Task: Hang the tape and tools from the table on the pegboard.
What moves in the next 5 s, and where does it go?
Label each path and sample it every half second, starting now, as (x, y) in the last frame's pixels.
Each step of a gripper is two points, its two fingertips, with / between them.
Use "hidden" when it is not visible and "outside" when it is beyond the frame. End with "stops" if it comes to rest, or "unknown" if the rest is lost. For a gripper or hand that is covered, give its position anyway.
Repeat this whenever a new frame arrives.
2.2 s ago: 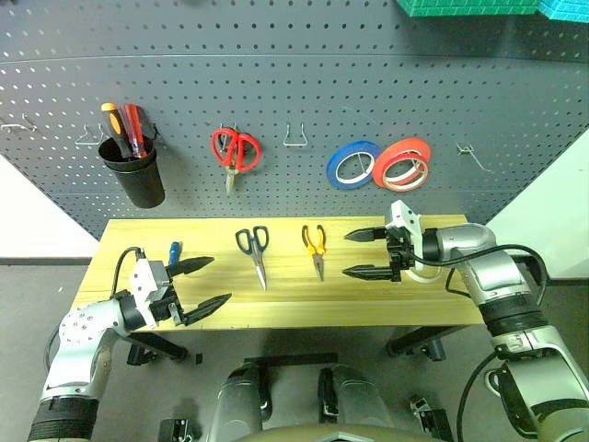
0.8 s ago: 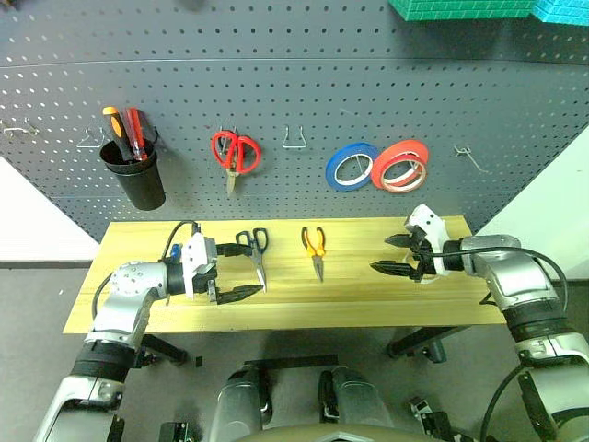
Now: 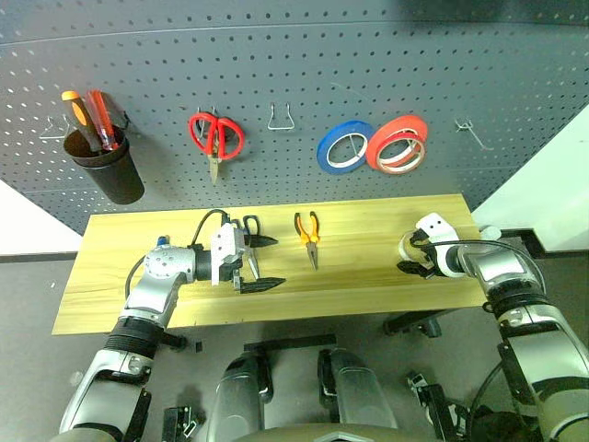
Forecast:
white tape roll: (417, 248) (417, 240) (416, 240) (432, 205) (455, 158) (465, 125) (435, 117) (435, 133) (441, 140) (446, 142) (468, 135)
orange-handled pliers: (308, 239) (307, 231) (306, 228) (304, 227) (300, 230) (296, 234) (297, 235) (297, 237) (297, 239) (301, 239) (308, 232)
blue-handled scissors: (248, 244) (245, 238) (242, 235) (240, 235) (237, 239) (235, 244) (236, 244) (238, 245) (238, 247) (241, 245) (246, 237)
blue screwdriver: (159, 266) (154, 260) (151, 259) (148, 260) hidden hidden hidden hidden hidden (153, 271) (157, 259)
left gripper: (278, 241)/(286, 280) (280, 240)/(291, 276) (279, 240)/(291, 277) (269, 234)/(278, 273) (267, 213)/(275, 255) (272, 193)/(282, 236) (270, 198)/(281, 240) (268, 201)/(280, 243) (256, 215)/(271, 254) (229, 232)/(248, 262) (217, 224)/(238, 249)
right gripper: (408, 241)/(397, 265) (406, 236)/(399, 256) (406, 242)/(402, 254) (419, 213)/(411, 219) (438, 168)/(428, 172) (447, 136)/(436, 139) (421, 125)/(407, 132) (436, 132)/(401, 153) (417, 185)/(388, 208) (361, 215)/(336, 232) (334, 203)/(309, 217)

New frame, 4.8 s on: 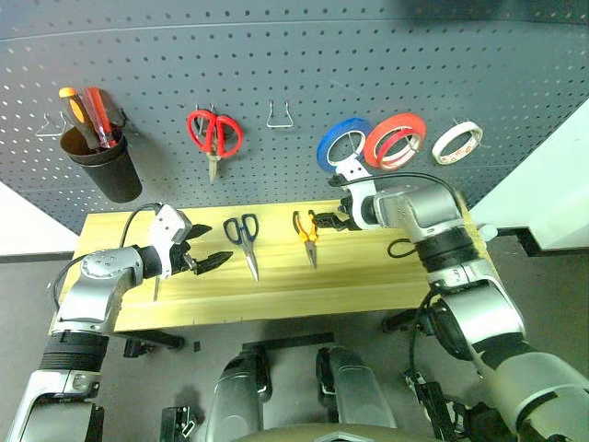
white tape roll: (457, 143) (484, 124) (492, 116) (493, 114) (494, 113) (494, 116) (480, 126) (463, 136) (455, 147) (448, 156) (450, 157)
orange-handled pliers: (306, 238) (311, 224) (310, 218) (308, 215) (308, 212) (317, 211) (310, 192) (294, 112) (280, 84) (271, 61) (276, 82)
blue-handled scissors: (246, 242) (246, 228) (244, 224) (243, 223) (242, 222) (244, 224) (242, 229) (240, 237) (242, 242) (243, 248) (245, 248)
blue screwdriver: (158, 265) (154, 251) (151, 247) (149, 247) (147, 247) (148, 247) (149, 253) (150, 261) (152, 265) (155, 269) (157, 268)
left gripper: (213, 227)/(234, 252) (223, 220)/(245, 245) (226, 223)/(247, 246) (224, 228)/(245, 252) (221, 231)/(242, 254) (215, 226)/(237, 250) (206, 208)/(226, 237) (188, 172)/(208, 209) (173, 166)/(197, 201) (164, 162)/(190, 195) (167, 169)/(194, 201)
right gripper: (337, 204)/(311, 219) (329, 200)/(306, 213) (321, 201)/(302, 211) (313, 207)/(300, 214) (310, 211)/(302, 217) (319, 211)/(312, 220) (312, 188)/(304, 203) (292, 115)/(285, 125) (277, 85)/(268, 91) (266, 61)/(255, 64) (287, 60)/(266, 70)

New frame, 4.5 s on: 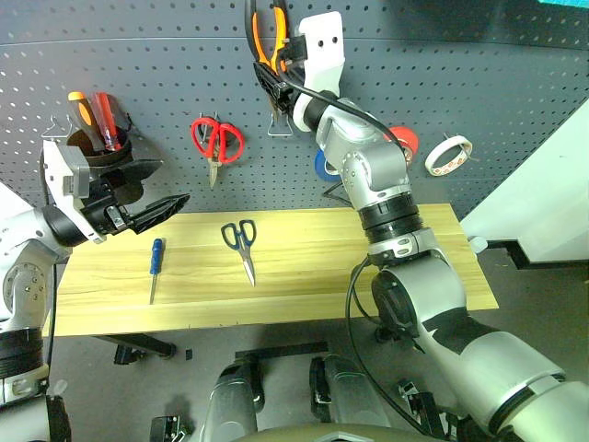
white tape roll: (448, 156) (450, 157) (451, 158) hidden (459, 162) (476, 146) (494, 127) (498, 119) (497, 119) (502, 119) (499, 128)
orange-handled pliers: (271, 61) (276, 82) (282, 104) (287, 120) (293, 121) (296, 99) (298, 74) (294, 64) (294, 64) (294, 63) (299, 74)
blue-handled scissors: (243, 248) (245, 248) (246, 248) (248, 249) (251, 249) (252, 237) (250, 224) (248, 220) (239, 220) (234, 232) (219, 244)
blue screwdriver: (155, 269) (157, 268) (159, 268) (160, 267) (164, 265) (163, 254) (159, 241) stops
left gripper: (164, 162)/(190, 195) (167, 169)/(194, 201) (170, 177)/(197, 208) (179, 193)/(207, 219) (201, 215)/(234, 229) (214, 227)/(247, 236) (232, 233)/(265, 238) (237, 229)/(267, 231) (239, 231)/(246, 231) (229, 244)/(236, 245) (213, 259)/(220, 262)
right gripper: (266, 61)/(255, 64) (287, 60)/(266, 70) (307, 59)/(277, 76) (338, 75)/(298, 94) (325, 175)/(322, 213) (326, 192)/(321, 226) (333, 195)/(324, 226) (342, 200)/(333, 230) (343, 198)/(334, 227) (339, 195)/(330, 227) (344, 181)/(341, 217)

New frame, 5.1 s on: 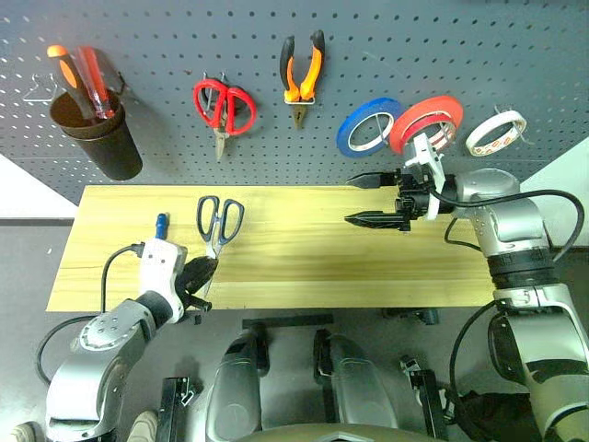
white tape roll: (496, 134) (486, 142) (477, 151) hidden hidden hidden hidden hidden (467, 159) (490, 146) (516, 128)
orange-handled pliers: (301, 79) (300, 93) (299, 107) (300, 112) (299, 114) (299, 115) (300, 116) (299, 117) (299, 119) (308, 96) (318, 68)
blue-handled scissors: (215, 241) (217, 204) (218, 168) (229, 149) (237, 152) (237, 154) (235, 151) (235, 153) (237, 157) (238, 138) (237, 114)
blue screwdriver: (160, 244) (163, 252) (167, 259) (170, 262) hidden hidden hidden hidden hidden (171, 250) (168, 234)
left gripper: (211, 257)/(218, 260) (211, 225)/(219, 228) (212, 192)/(219, 197) (222, 172)/(229, 176) (230, 175)/(237, 180) (230, 177)/(238, 182) (228, 172)/(236, 176) (218, 176)/(237, 183) (183, 196)/(226, 208) (158, 211)/(199, 218) (145, 218)/(184, 220)
right gripper: (346, 182)/(344, 218) (353, 171)/(350, 210) (359, 160)/(357, 202) (359, 152)/(357, 195) (359, 148)/(358, 192) (357, 146)/(355, 189) (352, 142)/(349, 186) (347, 149)/(345, 190) (332, 175)/(330, 214) (308, 199)/(301, 232) (295, 211)/(284, 237)

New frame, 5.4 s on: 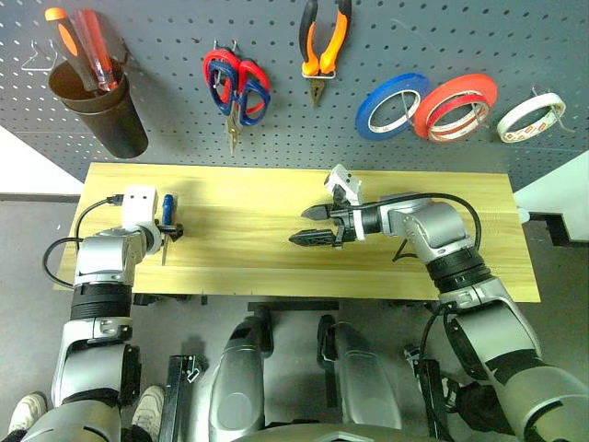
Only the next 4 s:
white tape roll: (531, 118) (532, 118) (540, 122) (510, 138) (489, 150) hidden hidden hidden hidden
orange-handled pliers: (321, 51) (320, 51) (324, 52) (319, 80) (311, 101) (309, 112) stops
blue-handled scissors: (236, 102) (231, 100) (231, 102) (240, 123) (243, 139) (244, 148) stops
blue screwdriver: (166, 227) (167, 232) (171, 246) (192, 217) (155, 110) (102, 53) (98, 61) (132, 114) (146, 137)
left gripper: (147, 227)/(180, 229) (163, 232)/(171, 234) (169, 244)/(178, 247) (191, 217)/(200, 222) (156, 113)/(168, 120) (102, 48)/(116, 53) (98, 62)/(111, 66) (112, 93)/(145, 110) (121, 121)/(162, 146)
right gripper: (301, 215)/(288, 239) (308, 212)/(298, 239) (318, 207)/(312, 239) (335, 179)/(336, 221) (337, 133)/(337, 177) (336, 116)/(328, 152) (334, 116)/(324, 153) (337, 121)/(328, 158) (345, 134)/(337, 171)

